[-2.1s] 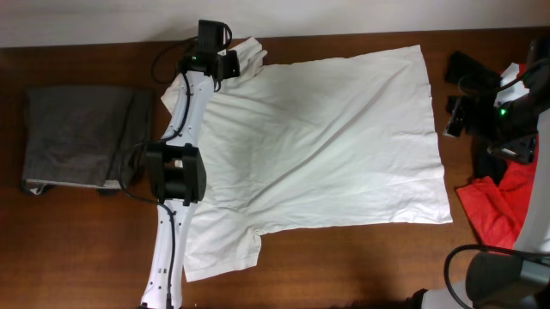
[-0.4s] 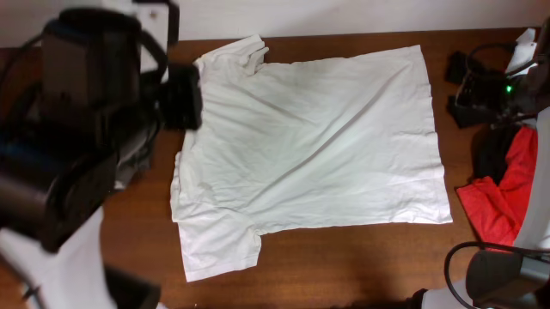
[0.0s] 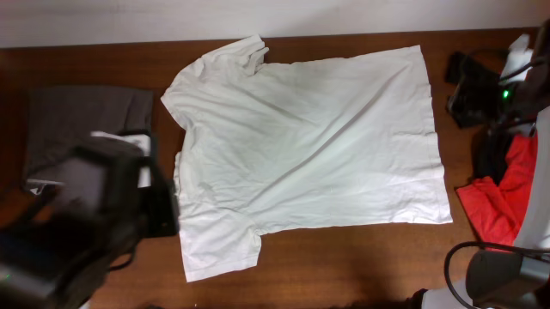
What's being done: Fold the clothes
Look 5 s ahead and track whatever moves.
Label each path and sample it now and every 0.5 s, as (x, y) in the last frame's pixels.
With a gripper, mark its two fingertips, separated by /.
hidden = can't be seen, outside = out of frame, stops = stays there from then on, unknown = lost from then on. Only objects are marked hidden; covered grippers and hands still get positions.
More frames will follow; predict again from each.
robot's left gripper: (168, 191)/(168, 191) (206, 207)/(216, 205) (198, 197)/(210, 194) (172, 190)/(185, 184) (170, 189)/(185, 183) (171, 199)/(187, 192) (186, 247)/(202, 239) (185, 268)/(201, 257) (183, 275)/(202, 256) (200, 265)/(200, 265) (199, 255)/(199, 255)
robot's right gripper: (446, 106)/(491, 123) (461, 165)/(490, 184) (454, 198)/(472, 215) (444, 211)/(458, 226) (439, 214)/(453, 229) (441, 215)/(444, 218) (441, 215)/(444, 218) (441, 214)/(445, 219) (441, 214)/(445, 220) (442, 216)/(442, 216) (444, 228)/(445, 229)

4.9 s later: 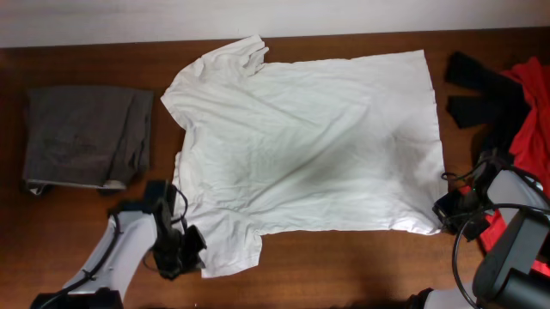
white T-shirt: (305, 150) (304, 157) (303, 166) (301, 170) (301, 154) (301, 144) stops
robot's left gripper: (202, 266)/(202, 266) (192, 259)/(192, 259) (183, 272)/(183, 272) (174, 269)/(174, 269) (174, 191)/(174, 191) (187, 140)/(187, 140) (192, 125)/(192, 125) (208, 126)/(208, 126) (196, 123)/(204, 122) (182, 124)/(195, 122) (189, 197)/(206, 195)
robot's right gripper: (442, 229)/(442, 229) (455, 224)/(455, 224) (463, 227)/(463, 227) (475, 217)/(475, 218) (475, 183)/(475, 183) (449, 152)/(450, 152) (446, 137)/(446, 137) (438, 132)/(439, 132) (426, 130)/(442, 142) (431, 129)/(464, 148) (424, 159)/(457, 178)

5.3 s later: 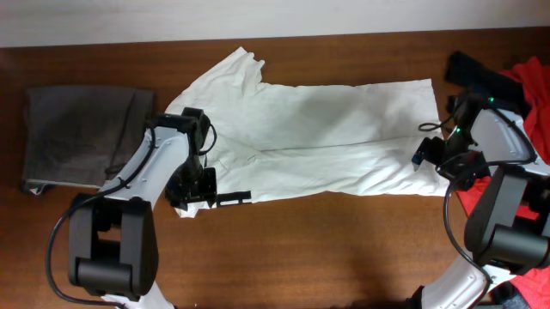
robot's left gripper: (188, 208)/(210, 205) (185, 201)/(207, 199) (184, 202)/(206, 200) (189, 206)/(202, 204) (183, 204)/(204, 202) (183, 204)/(206, 202) (189, 204)/(189, 204) (166, 199)/(181, 199) (157, 183)/(173, 183) (145, 160)/(166, 160) (182, 142)/(182, 142)
robot's right gripper: (416, 169)/(448, 188) (419, 176)/(440, 187) (431, 187)/(432, 187) (431, 187)/(431, 187) (431, 187)/(432, 187) (431, 187)/(432, 187) (431, 187)/(432, 187) (432, 187)/(432, 187) (430, 185)/(439, 191) (439, 165)/(456, 173) (393, 145)/(393, 145)

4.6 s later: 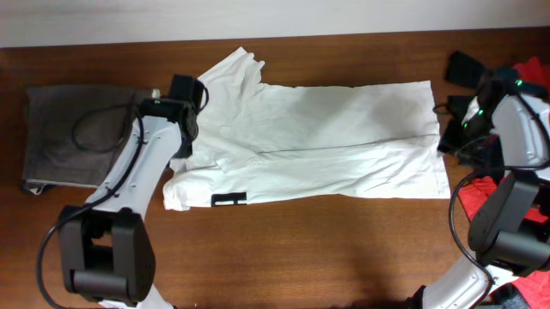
robot's left gripper: (142, 149)/(167, 149) (186, 144)/(186, 144) (183, 158)/(183, 158) (194, 176)/(194, 176) (187, 178)/(187, 178) stops
robot's right gripper: (437, 155)/(455, 163) (373, 145)/(373, 145) (287, 153)/(287, 153) (235, 172)/(246, 159) (229, 172)/(241, 154) (230, 174)/(242, 156) (229, 176)/(241, 158) (231, 177)/(240, 164) (234, 168)/(237, 163) (236, 148)/(237, 147) (239, 124)/(241, 122)

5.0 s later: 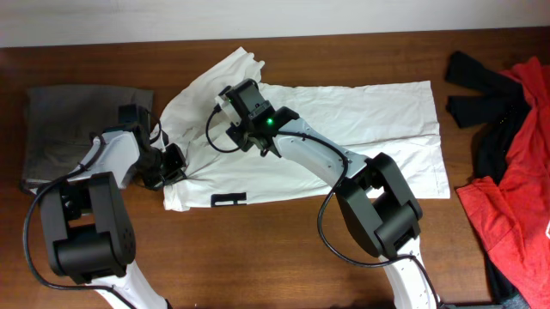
robot's right gripper: (239, 124)/(241, 122) (243, 114)/(264, 98) (331, 117)/(331, 117) (348, 155)/(348, 155) (345, 159)/(345, 159) (342, 137)/(345, 137) (366, 124)/(366, 124) (397, 136)/(397, 136) (391, 149)/(391, 149) (393, 131)/(396, 131) (414, 127)/(420, 129)

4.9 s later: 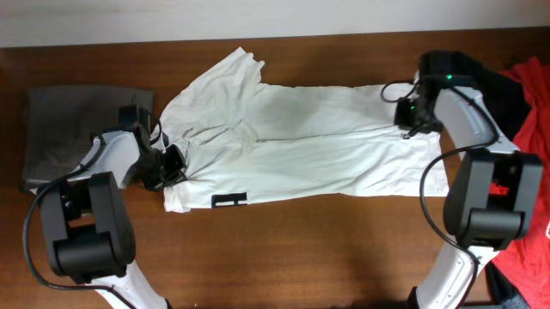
white T-shirt: (297, 141) (297, 141) (297, 141) (297, 141) (299, 142) (305, 150) (317, 168) (318, 169) (316, 170) (314, 169) (312, 169)
robot's left gripper: (184, 179)/(185, 179) (177, 158)/(182, 155) (198, 141)/(198, 141) (206, 167)/(206, 167) (207, 169)/(207, 169) (205, 181)/(205, 181) (199, 203)/(199, 203) (198, 136)/(198, 136) (225, 104)/(225, 104) (223, 117)/(223, 117) (201, 124)/(201, 124)
robot's right gripper: (405, 124)/(413, 126) (435, 142)/(449, 148) (438, 165)/(438, 166) (419, 161)/(419, 161) (409, 169)/(409, 169) (420, 186)/(420, 186) (437, 208)/(437, 209) (433, 172)/(451, 183) (428, 133)/(468, 152) stops

